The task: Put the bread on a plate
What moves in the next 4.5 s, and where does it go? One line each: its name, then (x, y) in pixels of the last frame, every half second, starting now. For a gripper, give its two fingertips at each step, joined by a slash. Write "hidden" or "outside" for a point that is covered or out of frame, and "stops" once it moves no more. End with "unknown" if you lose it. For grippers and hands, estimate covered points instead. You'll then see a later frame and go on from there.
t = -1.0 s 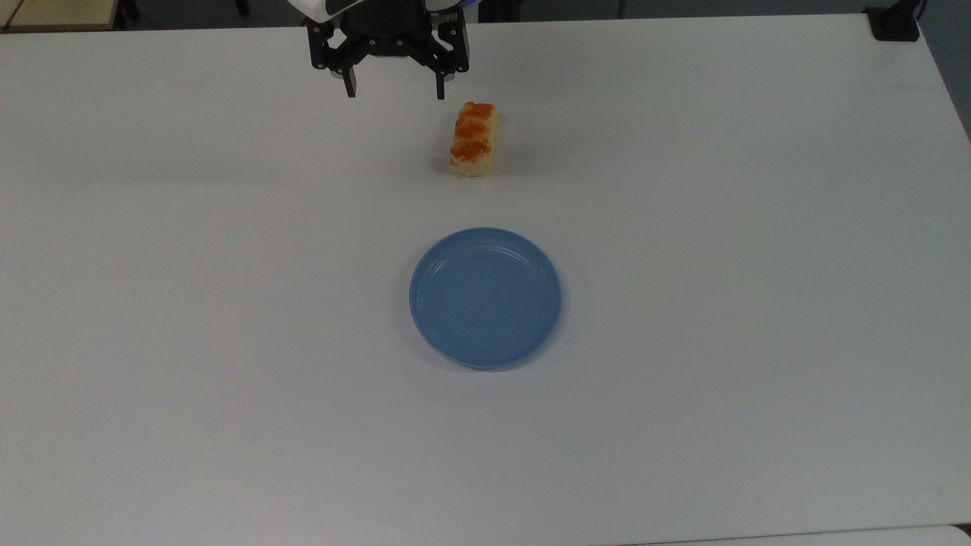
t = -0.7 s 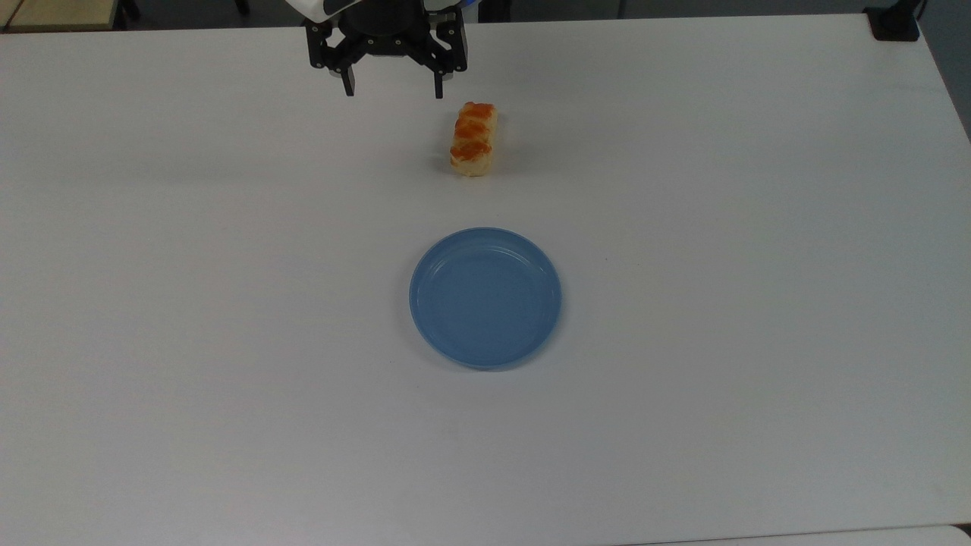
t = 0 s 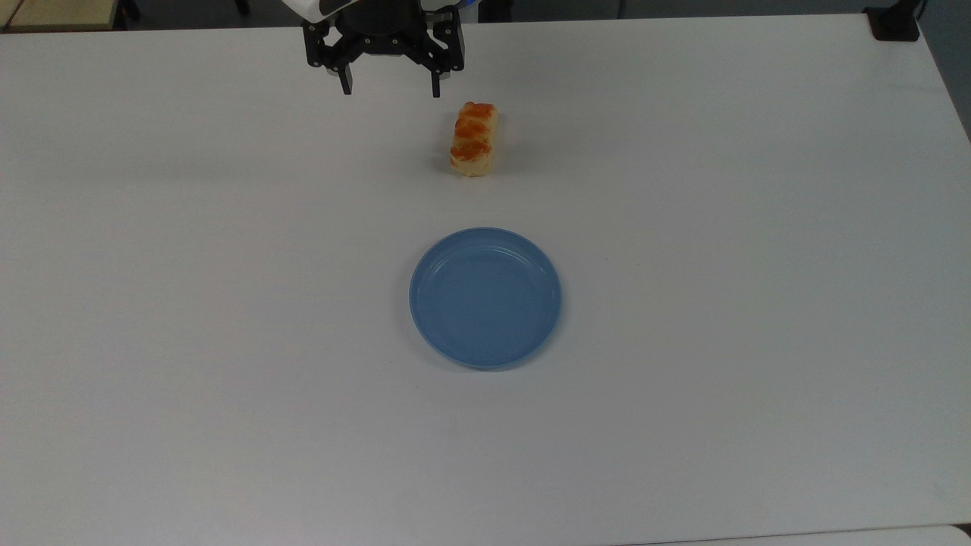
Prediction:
golden bread roll: (473, 140) (473, 140) (473, 140) (473, 140) (473, 140) (480, 149) (484, 187) (480, 267) (482, 301) (482, 303)
black robot gripper: (347, 94)/(437, 97) (363, 89)/(447, 88) (407, 116)/(479, 110) (433, 133)/(500, 124) (444, 137)/(507, 135) (461, 146)/(500, 146) (463, 182)/(504, 182) (458, 269)/(504, 269) (447, 292)/(520, 292) (396, 183)/(482, 188)

